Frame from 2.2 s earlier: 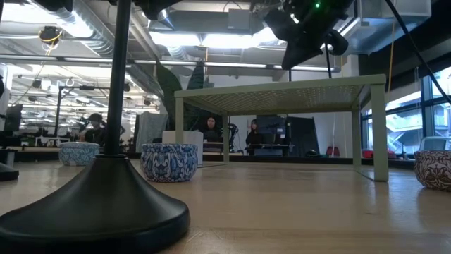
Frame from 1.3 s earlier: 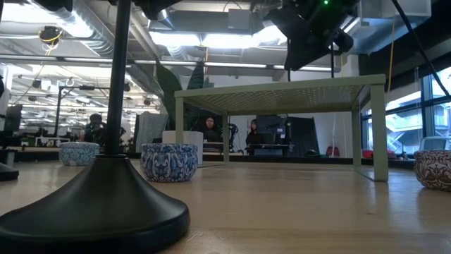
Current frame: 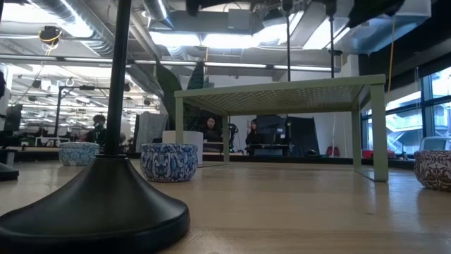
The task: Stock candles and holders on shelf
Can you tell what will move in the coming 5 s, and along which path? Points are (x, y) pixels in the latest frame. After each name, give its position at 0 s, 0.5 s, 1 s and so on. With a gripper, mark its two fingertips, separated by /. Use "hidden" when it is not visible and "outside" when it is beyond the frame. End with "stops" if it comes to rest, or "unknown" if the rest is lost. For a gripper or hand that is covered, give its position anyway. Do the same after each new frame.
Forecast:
robot's left gripper: outside (269, 31)/(274, 26) (284, 55)/(289, 50) (295, 65)/(299, 62) (301, 52)/(302, 52) (303, 61)/(303, 61) (304, 65)/(304, 65) (302, 67)/(305, 65) (301, 68)/(308, 64) (292, 68)/(299, 64) (253, 15)/(256, 7)
robot's right gripper: (352, 20)/(351, 28) (385, 44)/(380, 51) (383, 39)/(378, 46) (383, 38)/(378, 45) (382, 36)/(377, 43) (382, 36)/(377, 43) (382, 35)/(377, 43) (382, 35)/(377, 43) (382, 35)/(377, 43) (395, 31)/(387, 42) (364, 16)/(362, 25)

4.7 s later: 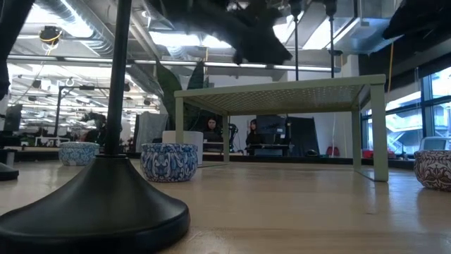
black candlestick holder: (113, 131) (113, 131) (113, 131) (113, 131) (113, 131) (113, 131) (113, 131) (113, 131) (120, 112) (118, 88) (173, 73)
robot's left gripper: (282, 60)/(289, 56) outside outside outside outside outside outside outside outside outside outside
robot's right gripper: (391, 26)/(383, 37) (349, 8)/(350, 18) outside outside outside outside outside outside outside outside outside

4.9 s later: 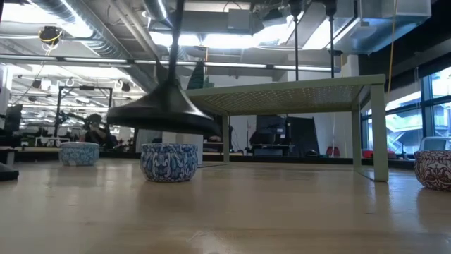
black candlestick holder: (171, 73) (178, 71) (185, 70) (214, 67) (209, 65) (217, 60) (231, 40) (242, 23) (249, 38) (258, 45) (259, 47)
robot's left gripper: outside outside outside outside outside outside outside outside outside (252, 7)/(255, 1) (253, 15)/(256, 10)

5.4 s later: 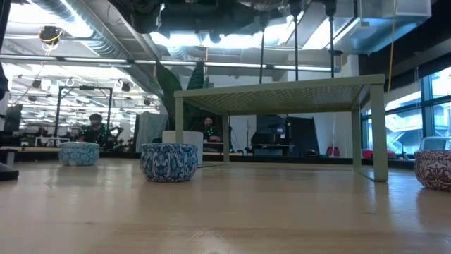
black candlestick holder: (7, 171) (7, 171) (7, 171) (7, 171) (7, 171) (7, 171) (7, 171) (8, 169) (31, 125) (53, 81) (146, 28)
robot's left gripper: (254, 19)/(257, 13) (253, 13)/(257, 5) outside outside outside outside outside (3, 1)/outside (32, 4)/outside outside outside

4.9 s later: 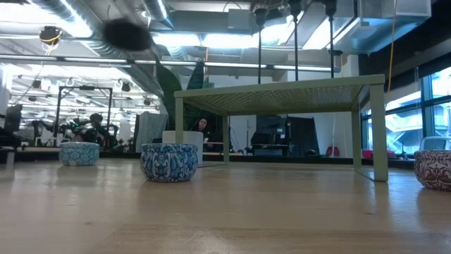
black candlestick holder: (123, 27) (147, 65) (39, 150) (35, 114) (32, 79) (28, 44) (25, 65) (21, 90) (40, 69) (104, 29) (168, 14)
dark blue patterned candle tin: (169, 162) (172, 163) (180, 164) stops
robot's left gripper: outside outside outside (127, 20)/(116, 8) (7, 54)/outside outside outside outside outside outside outside

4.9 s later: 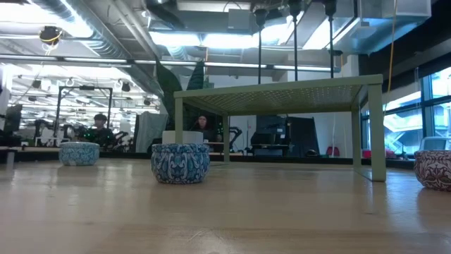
black candlestick holder: (163, 11) (188, 25) (212, 40) (228, 49) (231, 51) (232, 53) stops
robot's left gripper: outside outside (230, 25)/(231, 25) (238, 44)/(238, 44) (238, 53)/(238, 53) (240, 65)/(240, 65) (239, 66)/(239, 66) (238, 66)/(239, 66) (235, 69)/(240, 68) (231, 47)/(238, 45) (223, 8)/(228, 5)

